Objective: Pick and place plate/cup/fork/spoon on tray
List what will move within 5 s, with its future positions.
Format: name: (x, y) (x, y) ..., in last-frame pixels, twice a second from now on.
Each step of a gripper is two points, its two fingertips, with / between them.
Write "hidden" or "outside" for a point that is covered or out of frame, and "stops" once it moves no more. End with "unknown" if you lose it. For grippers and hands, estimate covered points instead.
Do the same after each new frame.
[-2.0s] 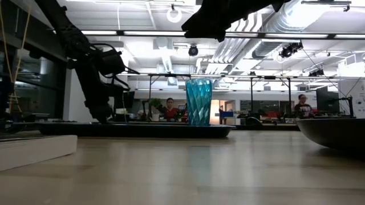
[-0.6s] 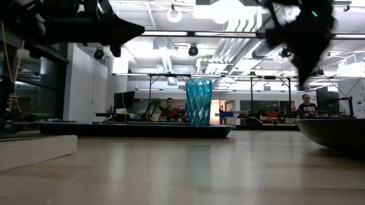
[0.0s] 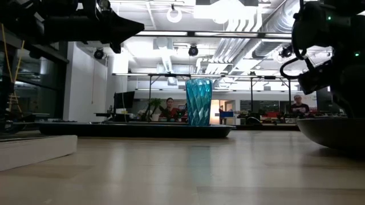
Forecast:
dark round plate: (348, 134) (336, 121) (293, 100) (243, 76) (193, 53) (155, 63) (147, 82) (140, 102) (143, 109) (144, 112) (143, 115)
robot's left gripper: (143, 27)/(143, 27) (133, 0)/(133, 0) outside outside outside stops
robot's right gripper: outside/(361, 139) outside (312, 102)/(312, 102) (269, 75)/(269, 75) (232, 68)/(232, 68) (198, 75)/(198, 75) (182, 95)/(182, 95) (182, 97)/(183, 97) (183, 100)/(186, 101) (185, 103)/(188, 104) (185, 113)/(188, 114)

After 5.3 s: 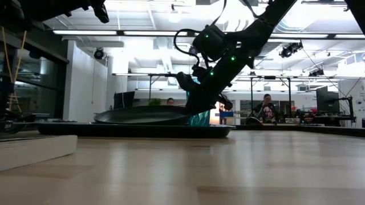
robot's right gripper: (185, 113)/(189, 114) (186, 114)/(189, 115) (184, 113)/(190, 115) (183, 106)/(192, 109) (207, 119)/(209, 119) (198, 117)/(198, 118) (186, 114)/(186, 114) (167, 109)/(167, 109) (151, 113)/(151, 113) (159, 118)/(159, 118) (161, 116)/(161, 116)

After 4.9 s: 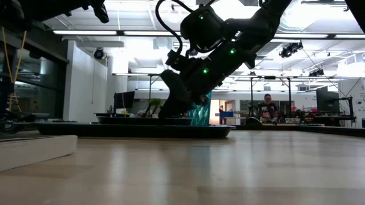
robot's left gripper: outside outside outside outside outside outside (138, 14)/(136, 0) (77, 77)/(84, 69) outside outside outside
robot's right gripper: (161, 116)/(161, 116) (162, 103)/(162, 103) (234, 89)/(234, 89) (229, 40)/(229, 40) (216, 28)/(216, 28) (216, 29)/(216, 29) (216, 29)/(216, 29) (217, 33)/(217, 33) stops

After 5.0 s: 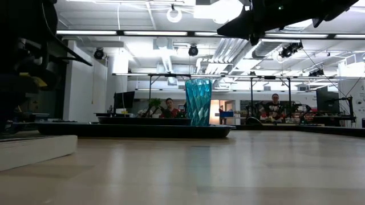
metal spoon: (10, 132) (13, 132) (20, 133) (27, 134) (27, 134) (27, 134) (30, 132) (74, 86) (88, 96) (93, 108) (91, 117)
robot's left gripper: outside outside (2, 137)/(2, 136) (17, 135)/(10, 135) (13, 135)/(3, 135) (4, 143)/outside (8, 138)/(6, 139) (70, 77)/(70, 77) (95, 99)/(95, 99) (99, 103)/(99, 103) (95, 117)/(95, 117)

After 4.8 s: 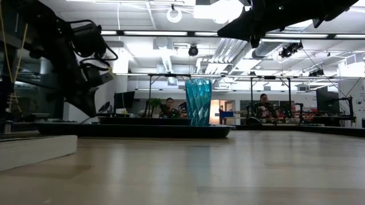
robot's left gripper: (93, 115)/(93, 115) (91, 124)/(92, 124) (94, 129)/(95, 129) (97, 126)/(98, 126) (95, 116)/(102, 115) (113, 82)/(118, 78) (144, 25)/(144, 24) outside (86, 22)/(86, 22) (94, 42)/(94, 42) (91, 43)/(91, 43)

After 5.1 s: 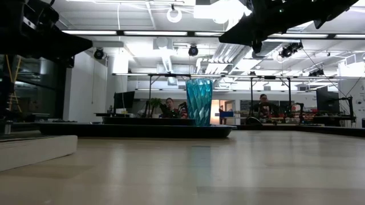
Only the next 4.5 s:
robot's right gripper: (219, 41)/(219, 41) (239, 32)/(239, 32) (274, 31)/(274, 31) (281, 43)/(281, 43) (280, 57)/(280, 57) stops

